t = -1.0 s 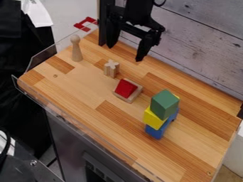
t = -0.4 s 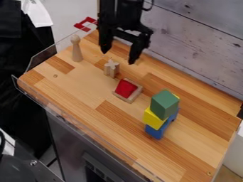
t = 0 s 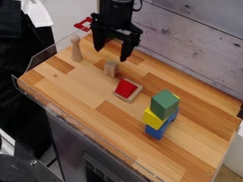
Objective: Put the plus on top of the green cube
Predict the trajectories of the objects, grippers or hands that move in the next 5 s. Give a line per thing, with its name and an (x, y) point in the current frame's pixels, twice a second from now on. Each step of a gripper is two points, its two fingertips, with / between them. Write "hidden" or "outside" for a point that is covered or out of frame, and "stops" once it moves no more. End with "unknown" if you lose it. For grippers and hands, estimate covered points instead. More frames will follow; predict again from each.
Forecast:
wooden plus block: (112, 68) (112, 68) (112, 68) (112, 52) (115, 47) (123, 58) (144, 73) (165, 84) (168, 85) (166, 87) (166, 90)
black robot gripper: (98, 51)/(122, 60) (98, 62)/(122, 71) (98, 69)/(117, 75) (100, 54)/(118, 61) (104, 50)/(120, 58) (108, 63)/(126, 72) (129, 77)/(147, 90) (150, 86)/(168, 100) (152, 87)/(169, 101) (151, 89)/(168, 102) (148, 85)/(166, 98)

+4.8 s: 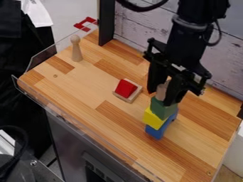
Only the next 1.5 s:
black robot gripper: (151, 92)/(167, 105) (143, 74)/(165, 88) (136, 56)/(163, 70) (129, 41)/(161, 56)

